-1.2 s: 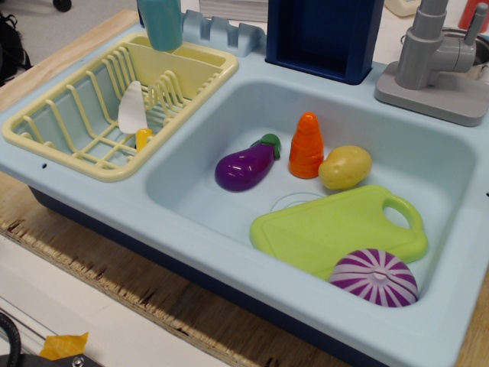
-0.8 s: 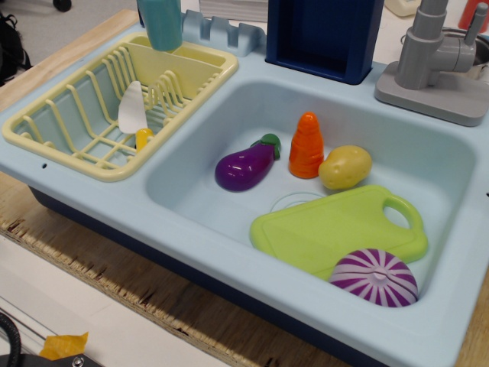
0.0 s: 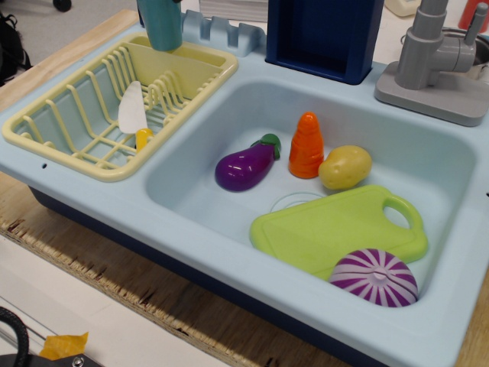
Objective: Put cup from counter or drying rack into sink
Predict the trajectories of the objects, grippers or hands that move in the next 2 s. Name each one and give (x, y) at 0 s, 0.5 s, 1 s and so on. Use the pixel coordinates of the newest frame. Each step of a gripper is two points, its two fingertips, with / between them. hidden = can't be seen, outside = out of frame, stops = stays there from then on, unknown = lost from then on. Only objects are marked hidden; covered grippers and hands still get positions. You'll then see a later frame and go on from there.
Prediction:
teal plastic cup: (159, 15) (160, 15) (160, 15) (189, 29) (237, 54)
black robot gripper: (177, 2)/(160, 0) (178, 15)/(163, 7) (179, 28)/(165, 14) (211, 47)/(195, 30) (263, 70)/(244, 52)

